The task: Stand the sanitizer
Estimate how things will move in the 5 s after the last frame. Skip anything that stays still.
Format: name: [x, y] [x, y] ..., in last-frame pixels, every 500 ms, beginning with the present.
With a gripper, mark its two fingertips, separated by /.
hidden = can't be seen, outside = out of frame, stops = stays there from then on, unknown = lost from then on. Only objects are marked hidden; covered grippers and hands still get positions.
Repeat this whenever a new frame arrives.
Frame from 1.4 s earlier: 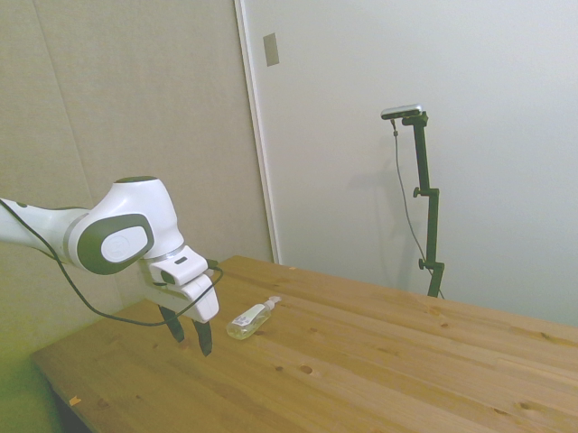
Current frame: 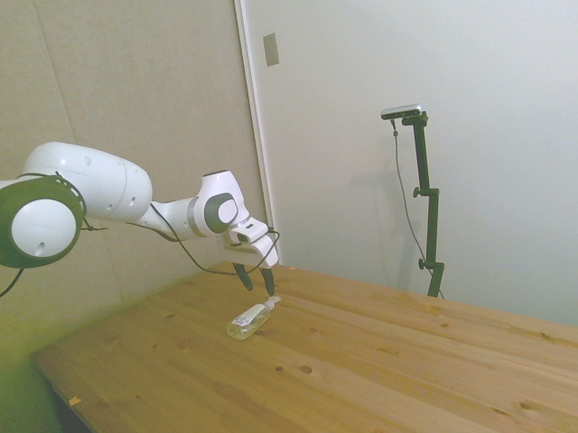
clear sanitizer pump bottle: [252, 319] [252, 319] [252, 319] [254, 320] [255, 321] [260, 316] [275, 305] [289, 300] [287, 299] [284, 300] [282, 300]
gripper: [272, 293]/[253, 287] [285, 302]/[266, 297] [288, 305]/[270, 299] [288, 308]/[277, 303] [285, 308]/[281, 306] [285, 295]/[284, 295] [290, 272]/[289, 271] [296, 267]/[295, 266] [289, 268]/[289, 267] [283, 271]/[282, 270] [280, 285]/[277, 279]

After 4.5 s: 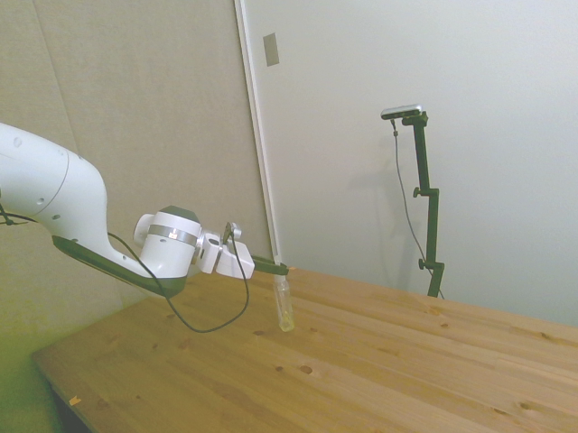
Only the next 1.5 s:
gripper: [283, 271]/[282, 270] [280, 285]/[277, 279] [262, 296]/[252, 284] [229, 321]/[214, 312]

